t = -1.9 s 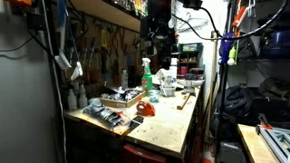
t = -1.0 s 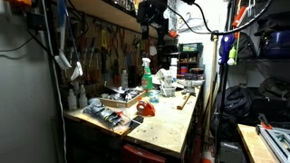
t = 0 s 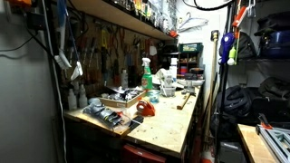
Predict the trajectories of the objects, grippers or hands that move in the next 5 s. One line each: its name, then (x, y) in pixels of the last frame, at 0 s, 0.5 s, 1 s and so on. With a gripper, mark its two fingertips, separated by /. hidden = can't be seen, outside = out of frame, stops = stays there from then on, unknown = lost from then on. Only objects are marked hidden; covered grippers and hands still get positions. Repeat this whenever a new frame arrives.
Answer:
gripper: (144, 3)/outside outside outside outside outside outside outside (146, 0)/outside (143, 1)/outside (143, 2)/outside (143, 2)/(139, 0)

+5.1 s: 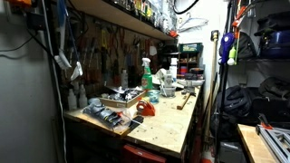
yellow-handled screwdriver: hidden hidden hidden hidden (159, 7) (167, 11) (174, 14) (179, 16) (188, 22) (199, 36) (202, 46)
gripper: (143, 2)/(139, 1) (142, 2)/(140, 1) (143, 2)/(141, 1) (149, 1)/(148, 1) (162, 3)/(161, 2) (170, 7)/(169, 7) (178, 10)/(178, 10) (182, 11)/(182, 10) (190, 16)/(190, 16) (203, 31)/(203, 31) (204, 36)/(204, 35)

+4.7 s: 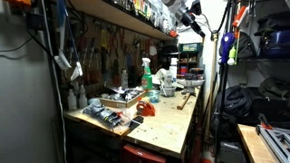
yellow-handled screwdriver: (203, 43) (201, 48) (199, 53) (197, 57) (186, 55) (179, 60) (176, 64) (175, 67) (173, 69) stops
gripper: (205, 37)/(205, 36) (205, 37)/(205, 37) (215, 50)/(215, 49) (202, 50)/(201, 49) (191, 49)/(190, 48) (184, 60)/(183, 59) (184, 64)/(183, 63) (184, 69)/(184, 68) (180, 72)/(179, 71) (178, 73)/(177, 73) (179, 74)/(177, 74)

